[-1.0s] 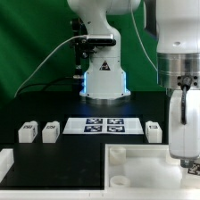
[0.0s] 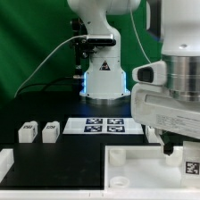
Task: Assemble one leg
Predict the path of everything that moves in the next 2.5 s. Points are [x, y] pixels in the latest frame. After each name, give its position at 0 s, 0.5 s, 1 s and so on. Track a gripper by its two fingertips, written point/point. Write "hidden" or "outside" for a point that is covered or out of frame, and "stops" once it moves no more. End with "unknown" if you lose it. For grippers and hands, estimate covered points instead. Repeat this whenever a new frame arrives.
white square table leg with tags: [192, 165] [191, 165] [192, 165] [192, 165] [187, 164] [186, 165]
gripper: [172, 154]/outside [178, 158]/outside [188, 158]/outside [195, 158]/[195, 167] [192, 158]/[190, 167] [197, 149]/[193, 168]

